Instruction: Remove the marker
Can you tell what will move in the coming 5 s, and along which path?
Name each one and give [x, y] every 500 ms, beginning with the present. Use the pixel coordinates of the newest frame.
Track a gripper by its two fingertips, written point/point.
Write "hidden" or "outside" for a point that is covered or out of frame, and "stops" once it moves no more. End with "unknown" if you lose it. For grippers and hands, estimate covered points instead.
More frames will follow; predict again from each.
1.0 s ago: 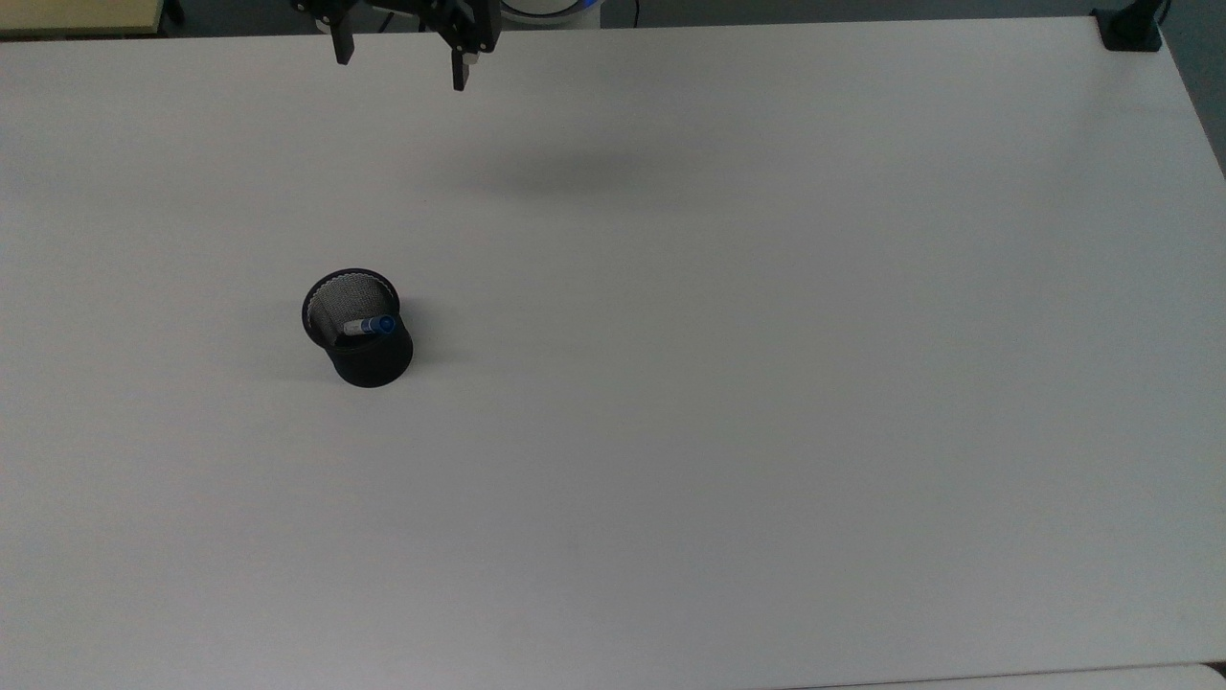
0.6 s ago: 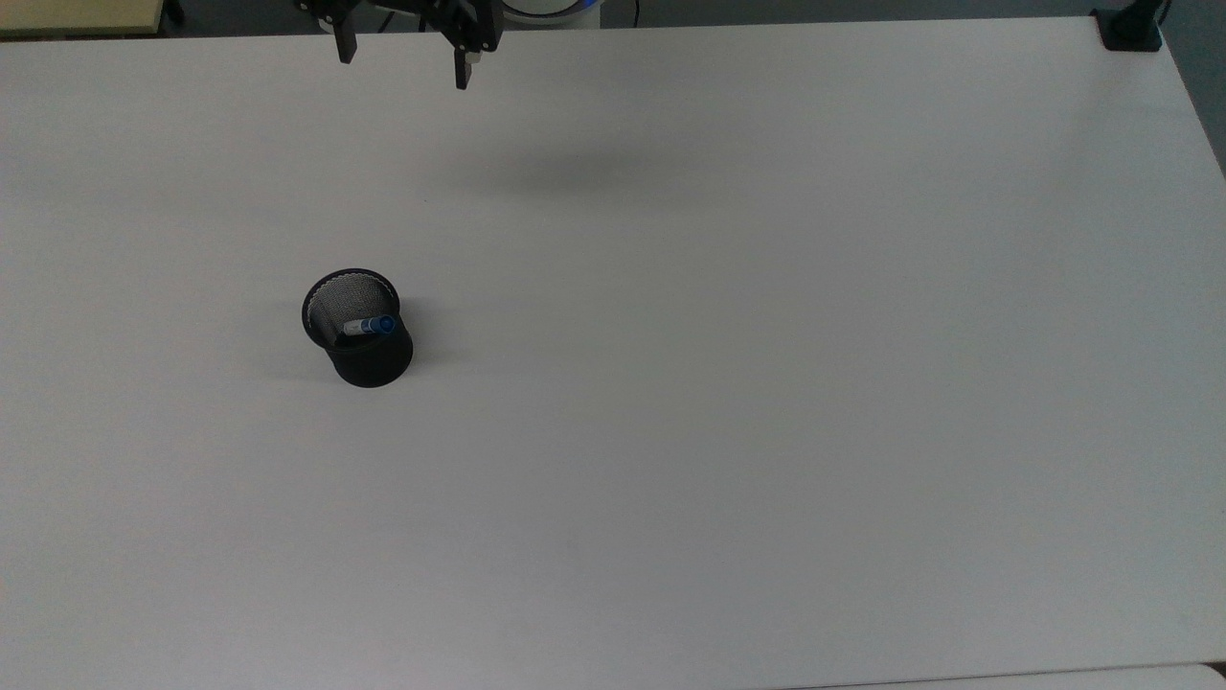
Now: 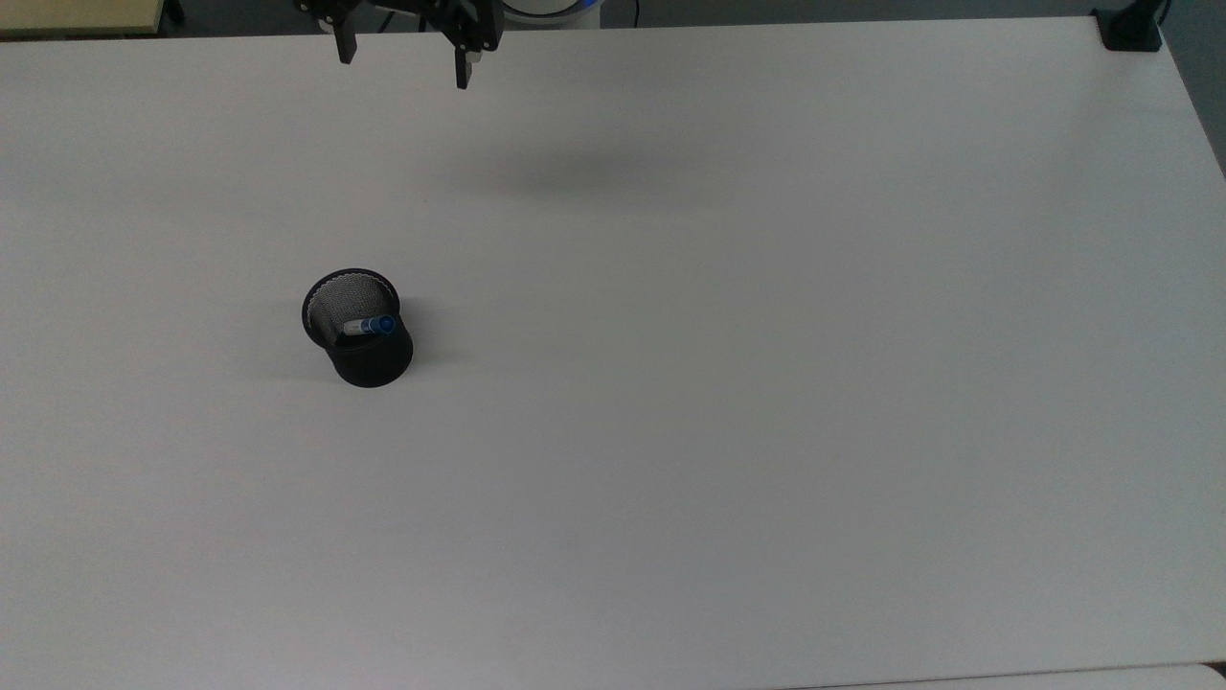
blue-capped white marker: [370, 326] [370, 326] [370, 326] [370, 326] [369, 327] [363, 332] [351, 318] [329, 245] [433, 159] hidden hidden
gripper: [355, 60]/[459, 82] [324, 124]/[430, 124] [305, 268]/[409, 265] [331, 328]/[424, 320] [349, 343]/[411, 337] [364, 354]/[382, 353] [359, 351]/[377, 350] [296, 253]/[316, 254] [409, 168]/[428, 171] [566, 204]/[581, 210] [592, 249]/[605, 255]

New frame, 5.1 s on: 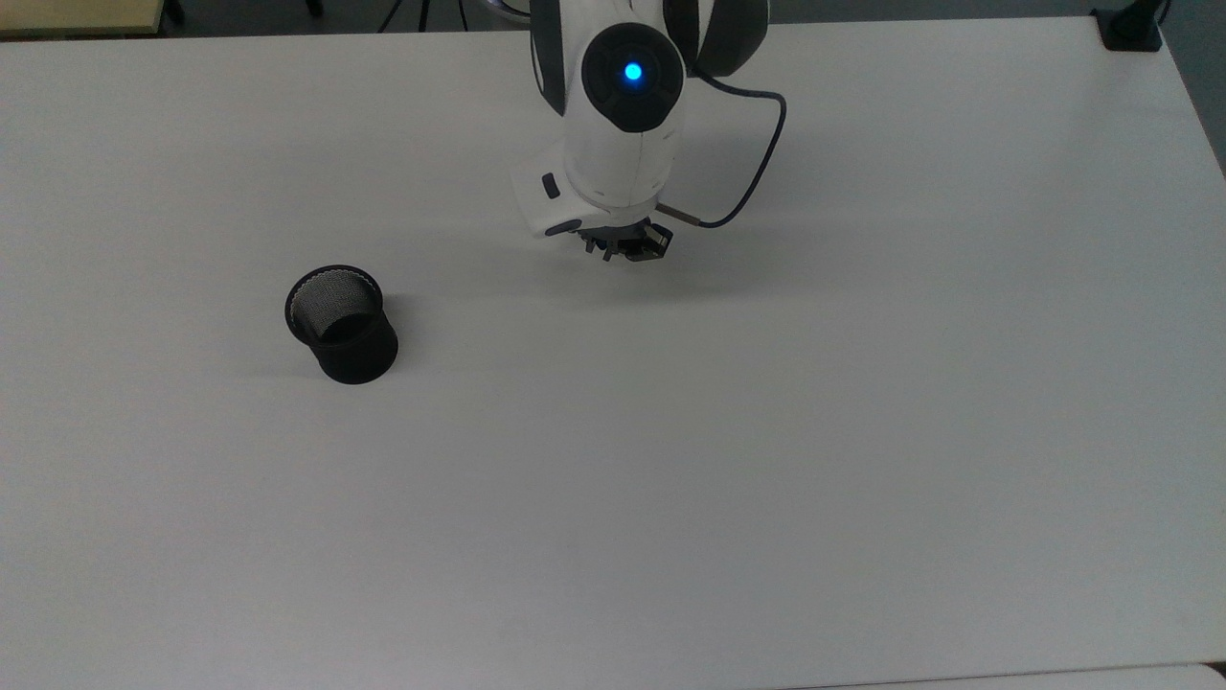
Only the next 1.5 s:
blue-capped white marker: hidden [668, 246] [734, 266] [764, 276]
gripper: [598, 249]/[612, 255] [578, 237]/[642, 267] [549, 192]/[627, 231] [439, 73]/[533, 105]

